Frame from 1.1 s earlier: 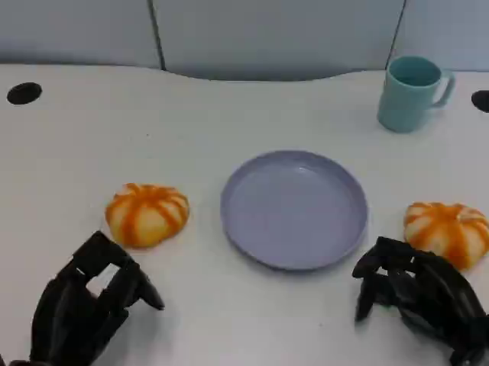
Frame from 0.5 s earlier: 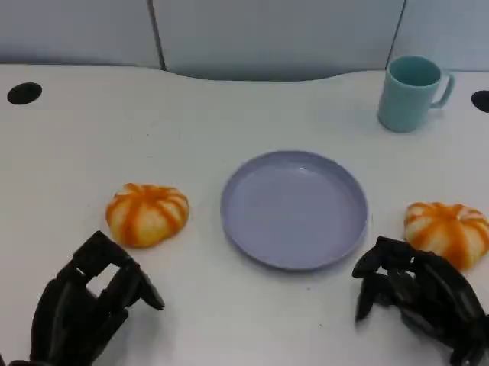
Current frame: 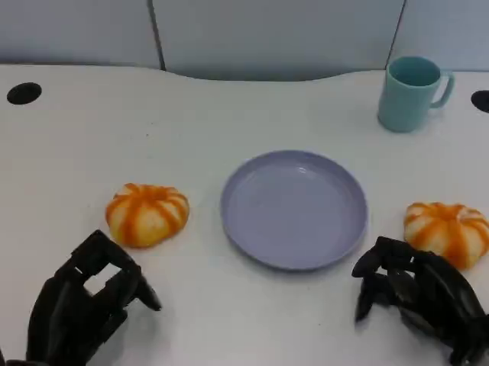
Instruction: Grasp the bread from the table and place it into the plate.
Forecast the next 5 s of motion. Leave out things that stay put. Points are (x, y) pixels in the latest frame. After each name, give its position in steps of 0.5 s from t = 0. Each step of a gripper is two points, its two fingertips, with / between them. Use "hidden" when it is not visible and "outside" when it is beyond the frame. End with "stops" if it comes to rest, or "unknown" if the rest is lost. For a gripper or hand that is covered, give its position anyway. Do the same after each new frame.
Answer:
orange striped bread roll: (147, 214) (147, 214) (147, 214) (147, 214) (147, 214) (147, 214) (150, 211) (152, 208) (149, 209) (146, 207) (169, 175)
left gripper: (136, 269)/(141, 273) (146, 281)/(154, 242) (156, 292)/(168, 210) (150, 276)/(166, 200) (144, 260)/(164, 189) (141, 245)/(163, 181) (150, 236)/(167, 184) (156, 230)/(169, 187) (153, 233)/(165, 193) (156, 236)/(159, 192) (178, 204)/(180, 161)

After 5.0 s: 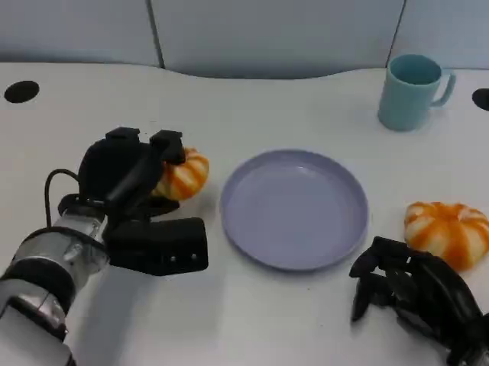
orange striped bread roll: (169, 175) (225, 166) (270, 176) (279, 189) (280, 202) (280, 215) stops
left gripper: (178, 204)/(180, 161) (231, 199)/(235, 152) (271, 208)/(280, 162) (275, 214)/(295, 168) (270, 218)/(302, 170) (265, 221)/(309, 173) (266, 208)/(303, 150) (249, 206)/(261, 140) (201, 215)/(199, 179) (142, 262)/(152, 249) (150, 293)/(156, 291)
right gripper: (388, 273)/(351, 275) (388, 274)/(350, 277) (386, 276)/(348, 278) (383, 277)/(345, 280) (381, 278)/(343, 281) (379, 280)/(341, 283) (379, 280)/(341, 283) (379, 279)/(342, 282) (380, 278)/(343, 281) (381, 278)/(344, 281) (384, 281)/(346, 284)

